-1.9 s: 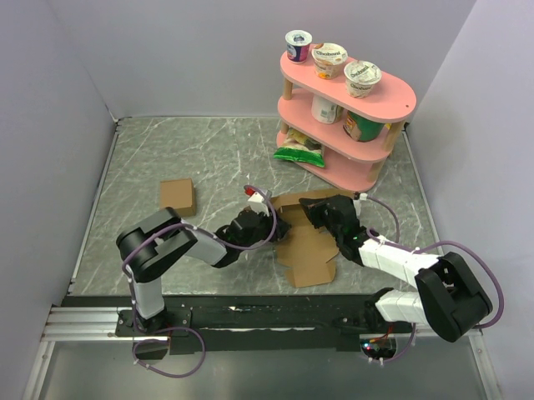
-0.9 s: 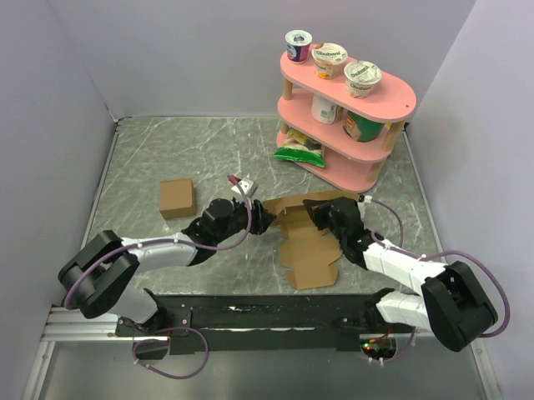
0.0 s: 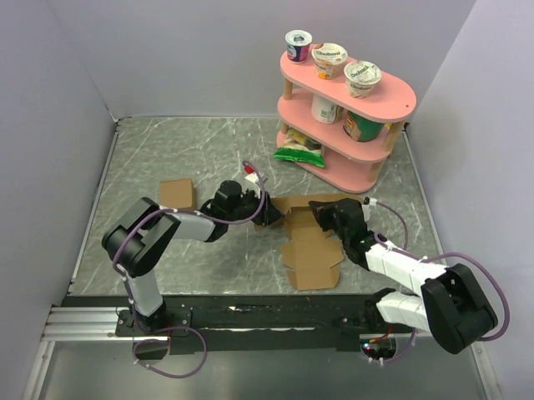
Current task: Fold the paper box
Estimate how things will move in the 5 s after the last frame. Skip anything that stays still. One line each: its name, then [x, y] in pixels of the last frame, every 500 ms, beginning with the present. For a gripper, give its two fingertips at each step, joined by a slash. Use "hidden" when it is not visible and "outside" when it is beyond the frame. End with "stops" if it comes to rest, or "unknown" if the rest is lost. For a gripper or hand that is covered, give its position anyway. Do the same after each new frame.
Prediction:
unfolded brown cardboard box: [312, 235] [313, 234] [313, 235] [313, 235] [315, 236] [318, 237] [319, 238] [321, 239] stops
robot's left gripper: [279, 212]/[284, 216] [286, 211]/[292, 216] [262, 202]/[276, 213] [240, 193]/[258, 198] [263, 208]/[278, 217] [276, 213]/[290, 223] [278, 211]/[292, 222] [282, 217]/[294, 229] [283, 222]/[295, 235] [284, 219]/[297, 232] [285, 212]/[294, 222]
robot's right gripper: [311, 203]/[311, 203] [310, 203]/[310, 203] [312, 202]/[312, 202] [312, 203]/[312, 203] [313, 203]/[313, 203] [313, 203]/[313, 203] [312, 203]/[312, 203] [315, 206]/[315, 206] [319, 211]/[319, 211] stops

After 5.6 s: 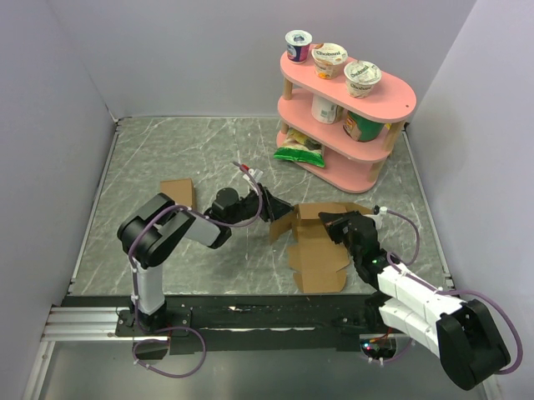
robot's left gripper: [290, 205]/[295, 208] [299, 209]/[302, 211] [302, 210]/[306, 212] [299, 214]/[303, 217] [303, 218]/[308, 223] [283, 214]/[301, 227] [276, 231]/[292, 245] [283, 220]/[301, 233] [286, 221]/[305, 234] [290, 218]/[309, 232] [292, 214]/[310, 226]

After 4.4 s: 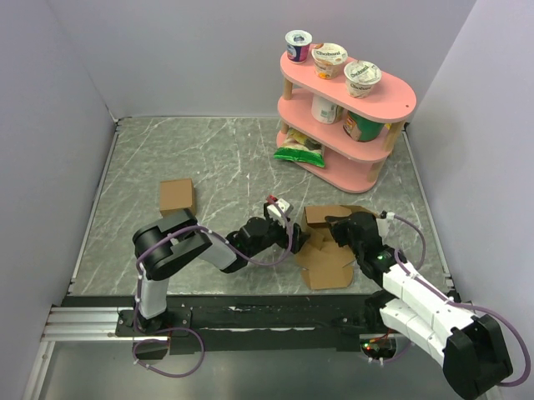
unfolded brown cardboard box: [330, 242] [326, 242] [325, 241] [322, 241] [316, 240] [302, 238] [287, 239] [279, 241] [276, 241] [274, 240] [270, 242]
robot's left gripper: [290, 219]/[309, 234] [292, 214]/[310, 227] [295, 213]/[307, 219] [297, 211]/[306, 215] [300, 212]/[303, 214] [285, 209]/[288, 210] [282, 212]/[284, 213] [278, 219]/[279, 220] [278, 220]/[279, 221] [271, 226]/[277, 231] [273, 220]/[279, 225]
robot's right gripper: [328, 219]/[328, 219] [327, 218]/[327, 218] [327, 216]/[327, 216] [326, 217]/[326, 217] [325, 218]/[325, 218] [330, 217]/[339, 235] [314, 212]/[339, 211] [290, 233]/[313, 219] [298, 227]/[309, 220] [303, 224]/[305, 223] [300, 228]/[301, 227]

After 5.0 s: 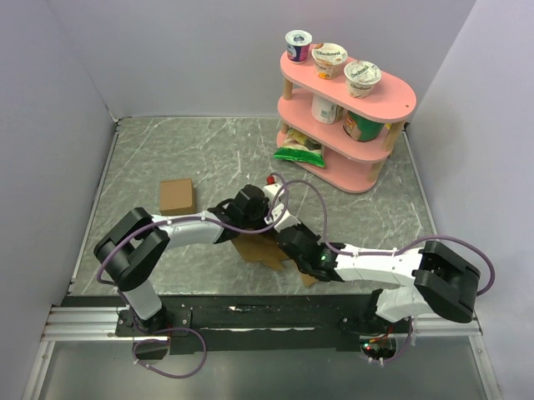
robot's left gripper: [273, 220]/[279, 226] [276, 220]/[278, 221] [278, 219]/[279, 220] [278, 219]/[279, 220] [264, 217]/[265, 217] [246, 216]/[247, 217] [245, 217]/[246, 217] [245, 217]/[246, 217] [244, 216]/[245, 217] [248, 217]/[249, 218] [254, 221]/[255, 221]
robot's right gripper: [300, 228]/[301, 227] [300, 227]/[301, 226] [303, 229]/[303, 229] [296, 237]/[309, 227] [293, 229]/[320, 217] [288, 221]/[305, 215] [292, 214]/[305, 210] [286, 217]/[298, 211] [279, 221]/[292, 212] [277, 219]/[290, 207] [273, 212]/[278, 206]

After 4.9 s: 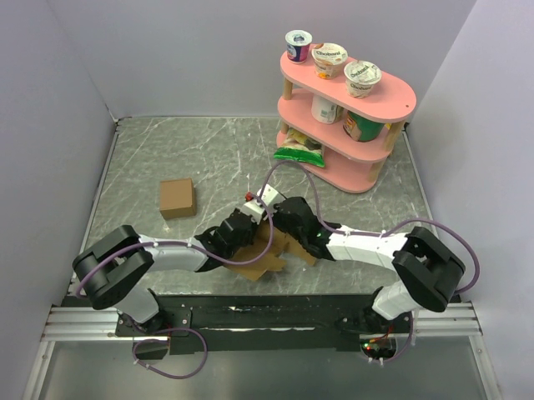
unfolded brown cardboard box: [264, 245] [264, 242] [263, 239] [258, 231] [252, 222] [249, 217] [252, 217] [254, 220] [255, 224] [258, 227] [260, 222]
robot's left gripper: [254, 220]/[255, 221] [253, 220]/[254, 221] [255, 215]/[256, 216] [236, 210]/[237, 210] [217, 194]/[218, 194] [225, 198]/[226, 198] [226, 199]/[227, 199] [230, 201]/[231, 201] [231, 201]/[232, 201] [233, 201]/[234, 201] [238, 202]/[239, 202]
robot's right gripper: [273, 213]/[279, 206] [274, 210]/[274, 210] [280, 220]/[302, 206] [276, 236]/[295, 237] [282, 227]/[286, 235] [268, 213]/[269, 221] [270, 209]/[270, 216] [270, 209]/[270, 214] [268, 212]/[269, 214] [269, 217]/[269, 217] [272, 218]/[274, 220]

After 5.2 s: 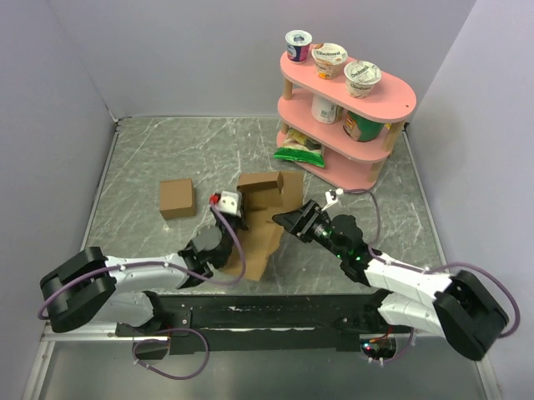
unfolded brown cardboard box: [260, 220] [257, 216] [255, 222] [254, 222] [249, 228] [250, 229] [250, 230] [249, 231] [253, 233] [259, 233] [259, 233]
robot's left gripper: [242, 193]/[243, 194] [240, 193]/[241, 193] [244, 198]/[245, 198] [242, 199]/[243, 200] [241, 204]/[242, 204] stops
robot's right gripper: [273, 216]/[282, 223] [297, 226]/[311, 225] [330, 197]/[341, 200] [295, 215]/[305, 216] [276, 210]/[287, 212] [267, 216]/[284, 218] [264, 216]/[280, 217] [262, 210]/[277, 210] [272, 212]/[281, 212] [277, 212]/[277, 212] [278, 212]/[279, 212]

